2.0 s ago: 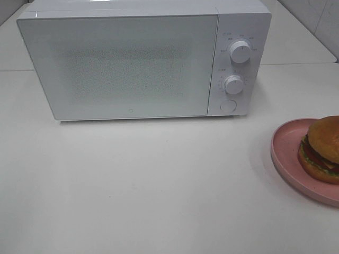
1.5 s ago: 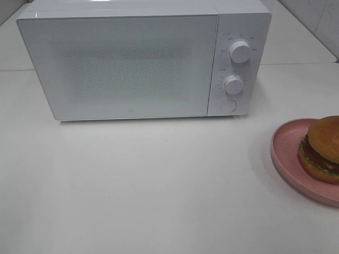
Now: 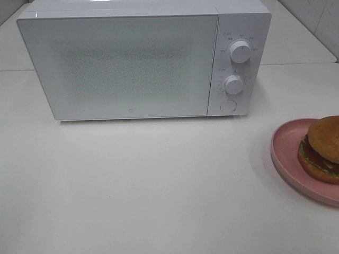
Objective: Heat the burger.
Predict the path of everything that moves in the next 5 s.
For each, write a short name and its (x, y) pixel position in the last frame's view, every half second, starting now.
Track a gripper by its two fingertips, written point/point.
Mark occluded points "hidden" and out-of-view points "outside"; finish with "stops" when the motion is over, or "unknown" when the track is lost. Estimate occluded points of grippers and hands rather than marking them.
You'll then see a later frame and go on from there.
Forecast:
right gripper: outside outside outside outside (329, 83)/(332, 83) (278, 102)/(280, 101) (230, 116)/(232, 115) (199, 114)/(200, 112) (203, 112)/(203, 110) (217, 112)/(217, 110) (223, 111)/(224, 109)

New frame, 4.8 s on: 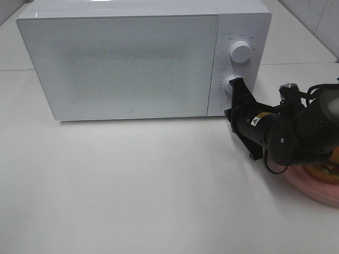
white microwave door: (124, 68) (124, 68) (124, 68) (124, 68) (124, 68) (124, 68) (124, 68) (124, 71) (113, 87) (90, 112) (79, 119)
right gripper: (225, 113)/(225, 111) (221, 108)/(222, 106) (219, 109)/(220, 106) (218, 110)/(219, 108) (219, 110)/(219, 108) (221, 108)/(221, 105) (222, 106)/(222, 104) (222, 106)/(222, 104) (221, 105)/(222, 103) (220, 102)/(221, 100) (218, 103)/(222, 102)

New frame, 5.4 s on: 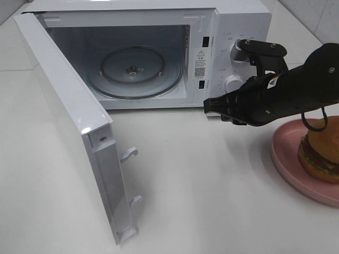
pink plate: (326, 161) (326, 161) (326, 161) (326, 161) (326, 161) (324, 158) (325, 153) (318, 149) (294, 144) (263, 139) (230, 136)
burger: (330, 150) (330, 150) (330, 150) (330, 150) (329, 149) (327, 146) (327, 141) (322, 136) (299, 129) (268, 123) (234, 119)
right gripper: (222, 120)/(232, 120) (239, 136)/(264, 128) (256, 153)/(297, 137) (258, 174)/(294, 156) (266, 183)/(289, 170) (278, 177)/(284, 171) (281, 174)/(286, 169) (293, 177)/(298, 172) (293, 180)/(297, 175) (281, 181)/(284, 176) (263, 177)/(266, 172)

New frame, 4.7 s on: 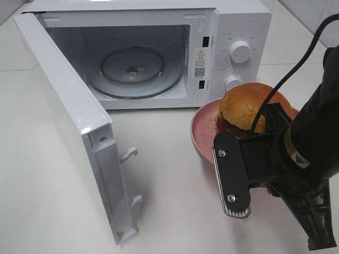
pink plate: (249, 136) (215, 135) (183, 134) (170, 122) (140, 105) (121, 88) (127, 76) (141, 70) (142, 72) (140, 75) (140, 75)
burger: (254, 120) (219, 118) (188, 115) (174, 104) (143, 87) (121, 70) (127, 63) (141, 57) (141, 58) stops
right gripper: (275, 181)/(279, 176) (252, 173)/(255, 168) (229, 165)/(232, 160) (211, 150)/(215, 145) (178, 127)/(181, 123) (155, 111)/(158, 106) (142, 103)/(145, 100) (147, 95)/(149, 92) (146, 99)/(152, 95) (144, 105)/(154, 98) (143, 98)/(155, 89)

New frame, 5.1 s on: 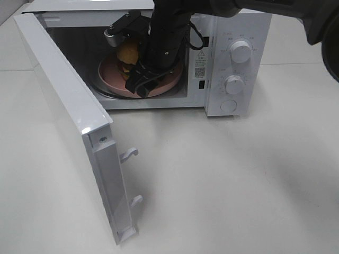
right gripper: (143, 97)/(155, 87) (149, 111)/(170, 96) (148, 104)/(172, 91) (147, 96)/(174, 86) (209, 102)/(237, 88) (315, 103)/(338, 90) outside outside outside outside outside

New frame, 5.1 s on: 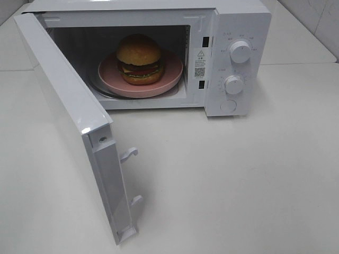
white microwave door: (78, 119) (78, 119) (78, 119) (78, 119) (78, 119) (78, 119) (103, 98) (123, 80) (124, 71) (124, 69) (124, 68)
left gripper: outside outside outside outside outside outside outside (75, 92)/(72, 93) (116, 83)/(113, 84) (169, 77)/(166, 78) (199, 77)/(196, 78)

